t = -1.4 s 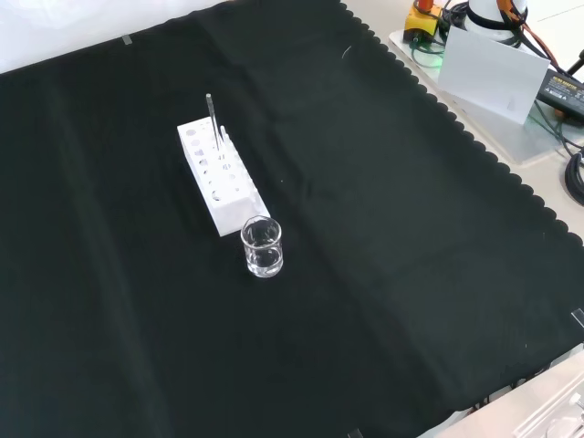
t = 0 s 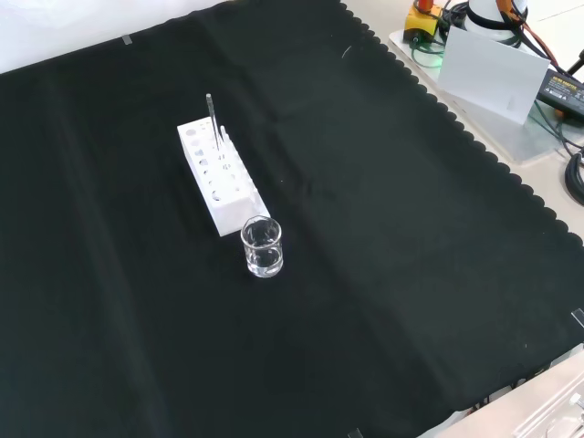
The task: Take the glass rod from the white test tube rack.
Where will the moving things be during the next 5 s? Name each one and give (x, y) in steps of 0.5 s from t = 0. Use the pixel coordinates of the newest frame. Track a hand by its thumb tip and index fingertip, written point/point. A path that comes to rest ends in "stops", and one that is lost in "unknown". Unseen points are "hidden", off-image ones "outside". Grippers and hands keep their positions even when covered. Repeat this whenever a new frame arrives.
clear glass rod: (216, 137) (216, 137) (216, 137) (216, 137) (216, 137) (216, 137) (215, 137) (214, 136) (212, 135) (210, 126) (218, 113)
white and black robot hand: outside outside (266, 10)/(209, 0) (246, 41)/(190, 36) (231, 69)/(179, 68) (223, 92)/(182, 95) (217, 111)/(185, 115) (214, 108)/(189, 110) (212, 106)/(192, 106) (210, 96)/(193, 93) (225, 78)/(211, 74)

